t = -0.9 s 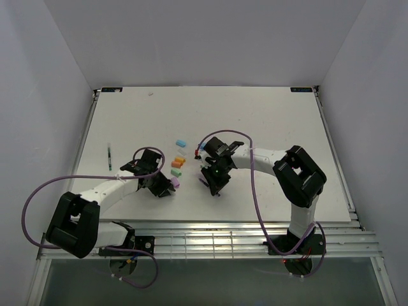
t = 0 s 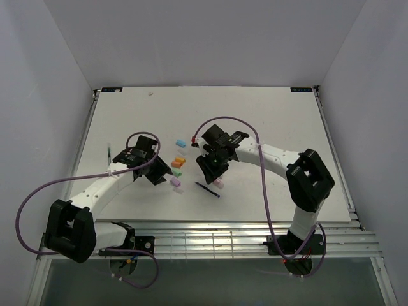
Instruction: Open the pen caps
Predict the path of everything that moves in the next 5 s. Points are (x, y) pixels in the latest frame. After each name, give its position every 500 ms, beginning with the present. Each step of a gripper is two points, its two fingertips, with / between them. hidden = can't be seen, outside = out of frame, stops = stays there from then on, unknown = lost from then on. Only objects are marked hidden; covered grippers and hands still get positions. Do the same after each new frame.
green pen: (110, 157) (110, 157) (110, 157) (110, 157) (111, 157) (123, 149) (163, 134) (182, 139) (183, 141) stops
clear pen cap: (108, 147) hidden hidden hidden hidden hidden (161, 121) (180, 125) stops
robot's left gripper: (165, 179)/(171, 173) (121, 161)/(126, 156) (101, 156)/(109, 153) (104, 156)/(111, 155) (109, 154)/(110, 154) (117, 148)/(117, 148) (170, 127)/(171, 127) (182, 134)/(182, 134) stops
robot's right gripper: (207, 183)/(213, 178) (205, 179)/(210, 174) (206, 185)/(211, 181) (211, 191)/(216, 187) (213, 192)/(218, 188) (210, 182)/(215, 179) (191, 160)/(197, 158) (182, 151)/(187, 151) (187, 147)/(193, 147) (183, 149)/(187, 149) (181, 148)/(181, 148)

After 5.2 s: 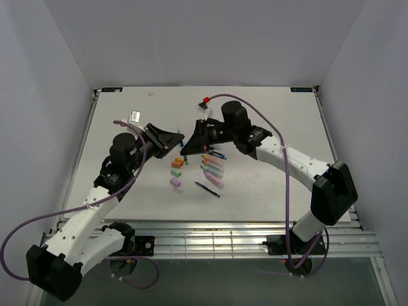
green pen: (182, 145) (185, 151) (185, 151) (185, 150) (199, 178) (204, 180) (211, 186) (210, 191) (207, 193) (205, 196) (203, 197)
clear pen cap: (178, 128) (180, 134) (180, 134) (180, 133) hidden hidden hidden (172, 200) stops
robot's left gripper: (181, 138)/(183, 135) (183, 137)/(185, 135) (184, 135)/(185, 134) (184, 135)/(185, 134) (185, 135)/(186, 133) (175, 140)/(176, 138) (167, 192)/(169, 190) (172, 202)/(173, 200) (173, 202)/(176, 198) (173, 204)/(179, 197) (171, 201)/(179, 191)
robot's right gripper: (180, 153)/(181, 153) (184, 160)/(184, 160) (183, 161)/(185, 162) (179, 156)/(180, 156) (191, 175)/(192, 175) (197, 180)/(198, 180) (210, 191)/(211, 190) (210, 196)/(211, 195) (207, 197)/(207, 197) (204, 197)/(207, 195) (205, 193)/(210, 189)

